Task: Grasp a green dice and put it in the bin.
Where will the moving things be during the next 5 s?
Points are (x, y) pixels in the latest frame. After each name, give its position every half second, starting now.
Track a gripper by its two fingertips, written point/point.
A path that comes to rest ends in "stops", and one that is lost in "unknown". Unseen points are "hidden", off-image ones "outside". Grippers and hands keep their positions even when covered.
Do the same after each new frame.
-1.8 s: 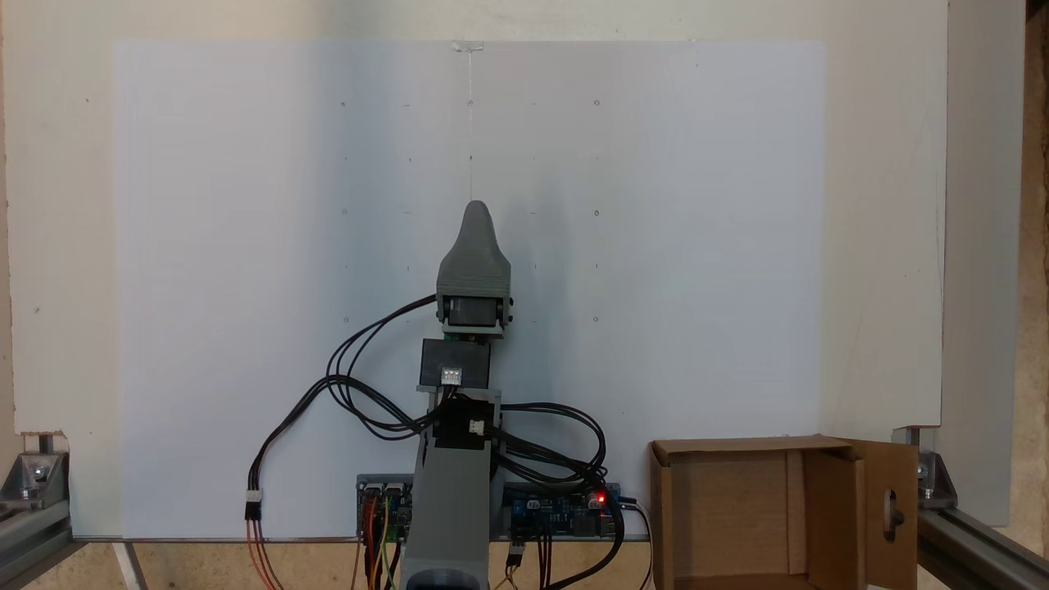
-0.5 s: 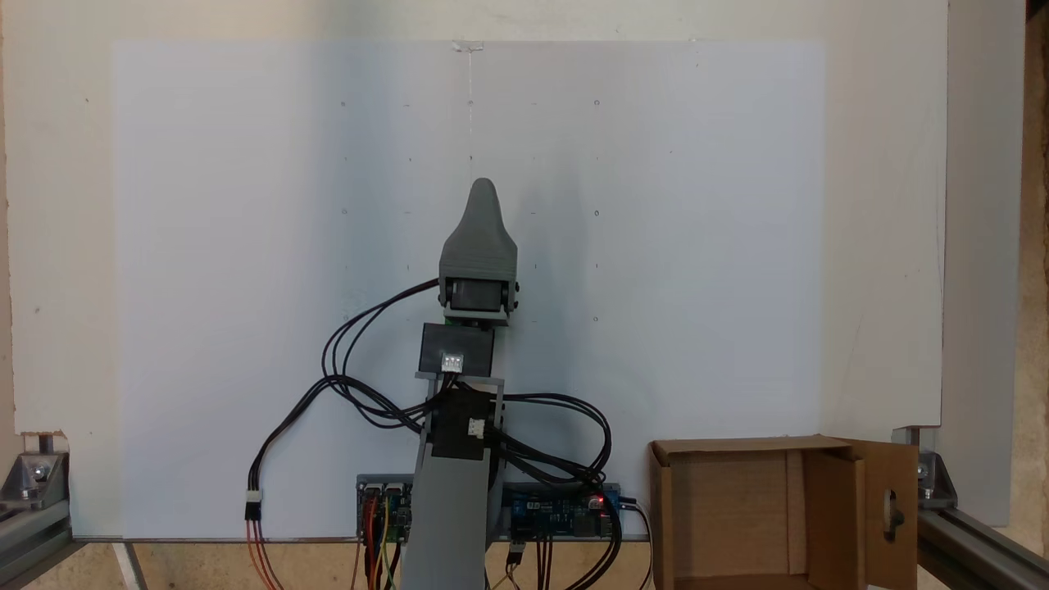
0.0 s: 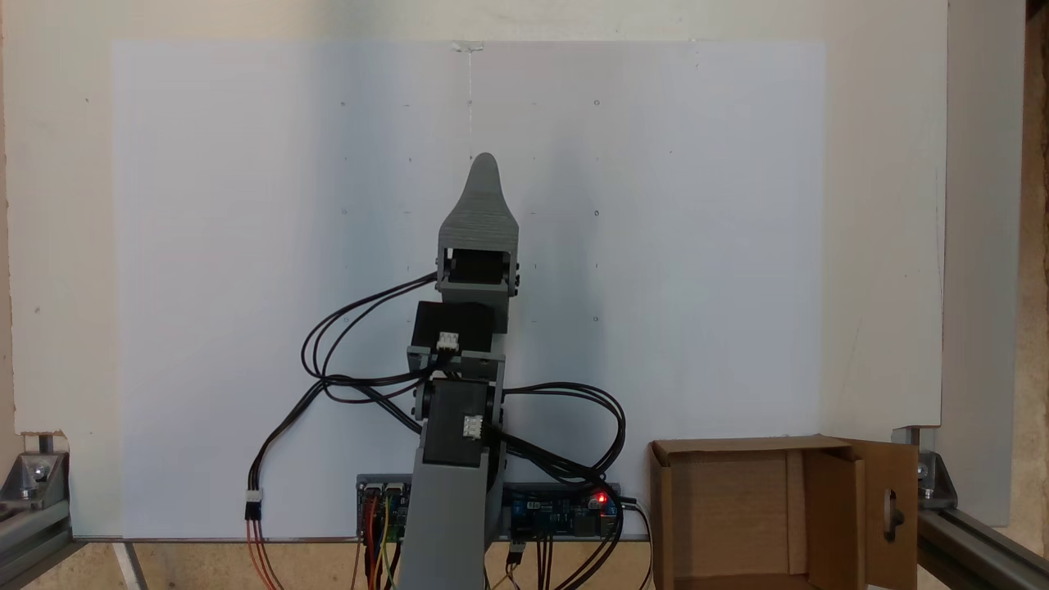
grey robot gripper: (485, 154)/(485, 166) (483, 228)/(483, 241) (483, 257)/(482, 271) (482, 281)/(480, 298) (481, 284)/(478, 316) (477, 284)/(473, 334) (478, 285)/(471, 345) stops

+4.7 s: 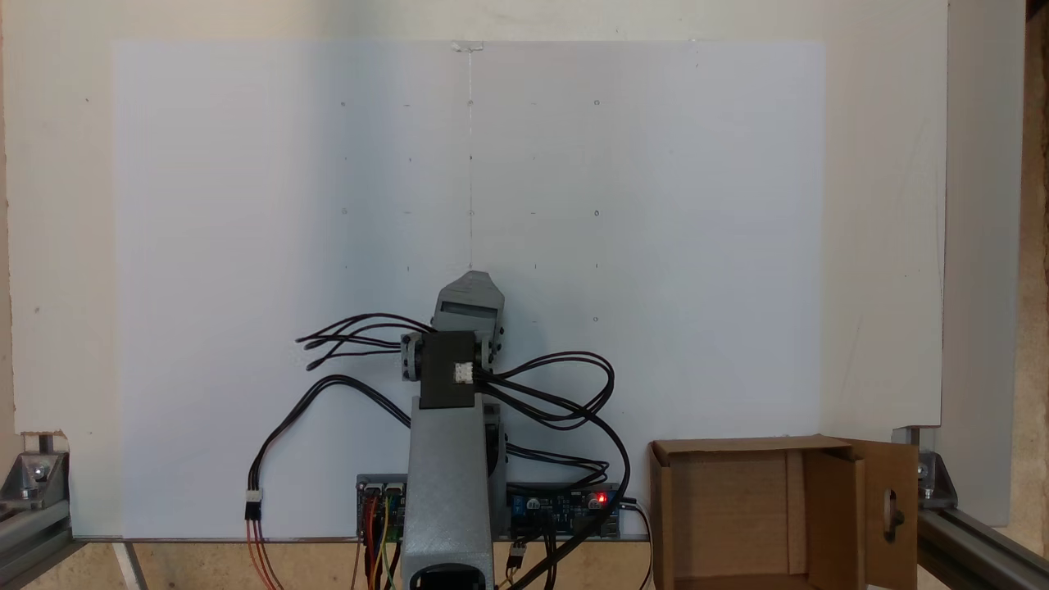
green dice: hidden hidden hidden hidden hidden hidden (766, 542) (742, 537) (731, 524) (724, 516) (724, 516)
grey robot gripper: (477, 272)/(467, 343) (476, 282)/(467, 344) (475, 292)/(467, 345) (482, 297)/(474, 343) (523, 282)/(508, 330) (672, 368)/(632, 395) (803, 547)/(739, 541) (807, 519)/(733, 517) (829, 376)/(783, 388) (704, 207)/(689, 227) (510, 159)/(511, 169)

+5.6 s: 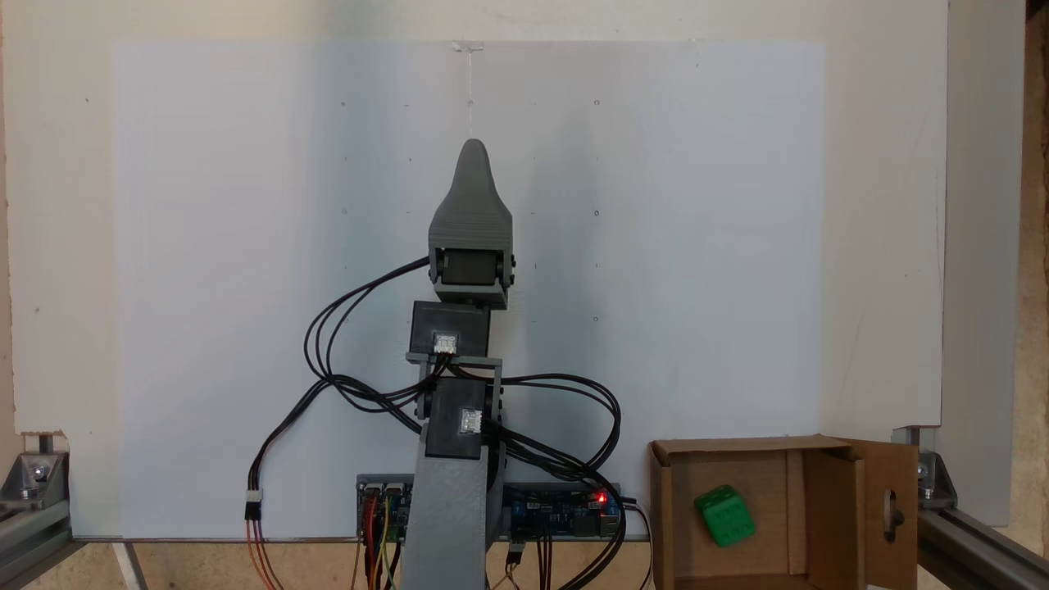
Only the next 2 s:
grey robot gripper: (472, 139)/(477, 149) (470, 192)/(482, 193) (465, 218)/(480, 206) (462, 220)/(477, 206) (444, 221)/(461, 205)

